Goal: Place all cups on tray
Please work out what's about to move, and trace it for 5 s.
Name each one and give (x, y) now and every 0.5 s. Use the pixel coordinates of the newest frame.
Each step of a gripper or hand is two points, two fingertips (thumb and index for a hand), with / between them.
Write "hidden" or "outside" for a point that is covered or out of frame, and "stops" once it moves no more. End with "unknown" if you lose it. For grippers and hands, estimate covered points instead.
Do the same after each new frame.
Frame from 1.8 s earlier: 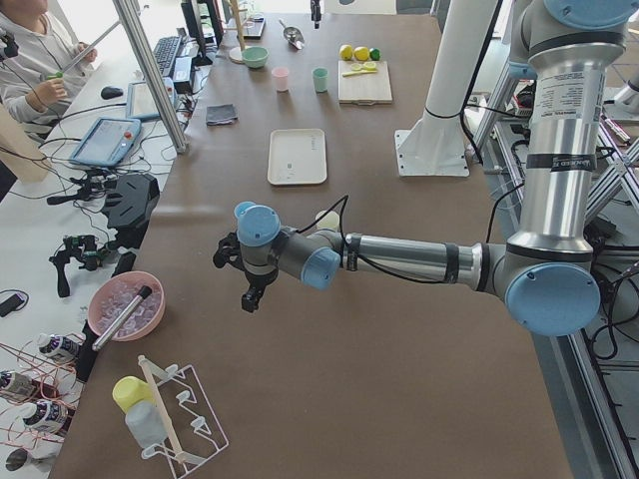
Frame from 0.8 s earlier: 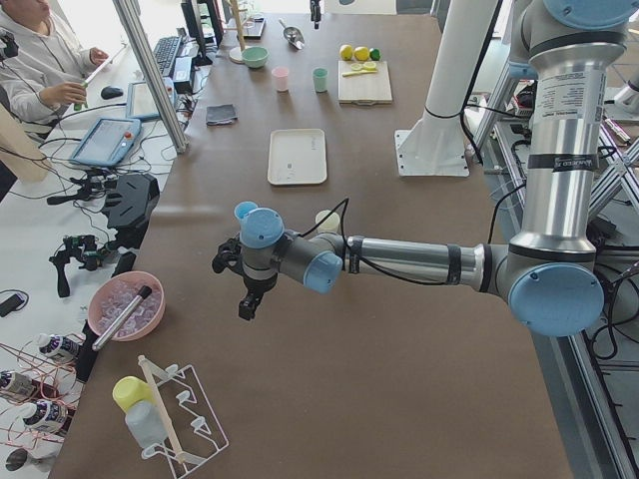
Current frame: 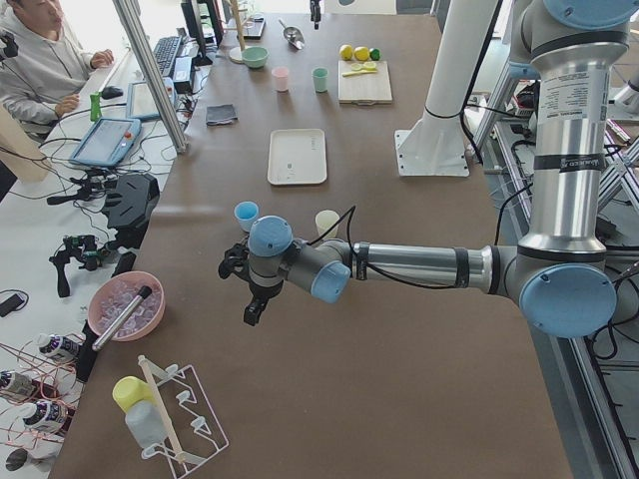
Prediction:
hand on the left: (77, 96)/(79, 101) (73, 87)/(77, 95) (69, 79)/(74, 88) (50, 52)/(57, 56) (34, 31)/(42, 28) (37, 33)/(44, 31) (40, 35)/(46, 34) (44, 38)/(50, 39) (52, 43)/(59, 46) (60, 48)/(68, 54) (67, 53)/(76, 61)
hand on the right: (104, 54)/(112, 59) (95, 49)/(104, 55) (87, 45)/(96, 52) (67, 35)/(69, 37) (51, 27)/(47, 25) (51, 28)/(47, 27) (51, 29)/(48, 30) (52, 31)/(50, 34) (57, 37)/(58, 42) (62, 43)/(66, 50) (68, 50)/(74, 59)
robot's left gripper: (255, 320)/(272, 293) (255, 317)/(271, 289) (258, 308)/(273, 279) (274, 314)/(283, 283) (275, 309)/(284, 279) (278, 309)/(288, 279) (282, 310)/(292, 280) (279, 300)/(286, 269) (276, 293)/(283, 262) (278, 286)/(283, 256) (298, 256)/(299, 229)
robot's right gripper: (317, 32)/(314, 25) (317, 32)/(313, 25) (318, 33)/(313, 27) (321, 36)/(315, 31) (321, 39)/(315, 34) (319, 40)/(314, 35) (315, 42)/(311, 36) (315, 58)/(314, 52) (319, 74)/(318, 68) (320, 76)/(320, 71) (321, 77)/(321, 76)

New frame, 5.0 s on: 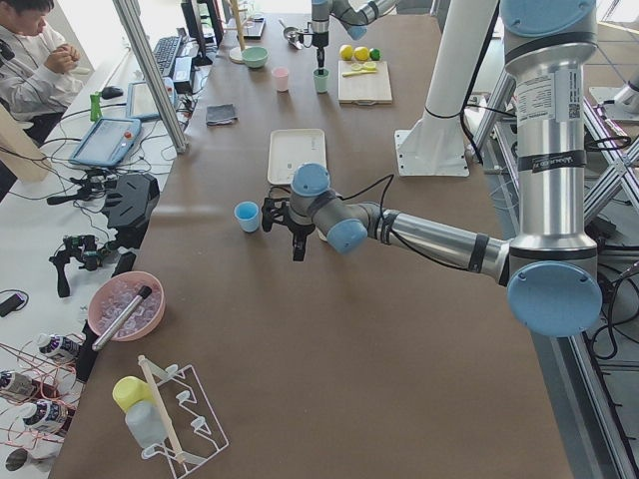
cream cup: (327, 225) (327, 225) (327, 223) (327, 218) (316, 190) (307, 165) stops
green cup: (321, 80) (313, 89) (310, 99) (314, 112) hidden hidden hidden hidden hidden (313, 130) (313, 130)
hand on the right: (67, 49)/(73, 58) (77, 64)/(81, 71) (85, 75)/(86, 81) outside outside (84, 76)/(85, 82) stops
robot's left gripper: (296, 258)/(297, 231) (316, 246)/(318, 223) (325, 244)/(327, 224) (329, 237)/(329, 227) (318, 199)/(318, 199) (305, 165)/(305, 165) (306, 166)/(306, 162) (289, 168)/(290, 148) (268, 175)/(271, 155) (253, 201)/(260, 181) (245, 229)/(250, 211)
robot's right gripper: (321, 77)/(321, 76) (313, 83)/(313, 83) (311, 94)/(311, 94) (316, 106)/(316, 105) (315, 119)/(315, 119) (309, 119)/(311, 115) (291, 87)/(295, 80) (282, 72)/(285, 63) (283, 75)/(285, 66) (284, 77)/(285, 71) (281, 78)/(281, 77)

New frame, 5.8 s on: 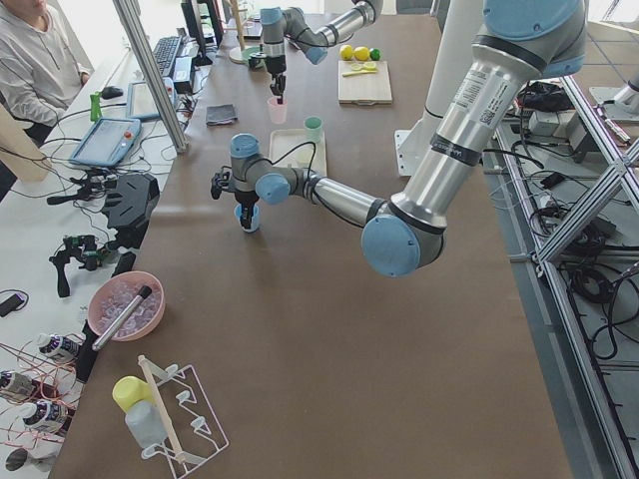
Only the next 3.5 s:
blue cup: (247, 217) (251, 189) (260, 179) (270, 172) (279, 164) stops
pink cup: (278, 110) (286, 127) stops
robot's left gripper: (247, 229)/(250, 216) (251, 198)/(251, 198) (272, 169)/(272, 168) (279, 168)/(279, 161) (261, 203)/(269, 184) (253, 268)/(269, 244) (264, 314)/(279, 284) (268, 323)/(282, 292)
robot's right gripper: (281, 106)/(281, 105) (291, 121)/(291, 121) (285, 118)/(289, 111) (279, 89)/(283, 82) (285, 58)/(287, 51) (294, 34)/(294, 27) (301, 22)/(300, 15) (305, 22)/(303, 14)

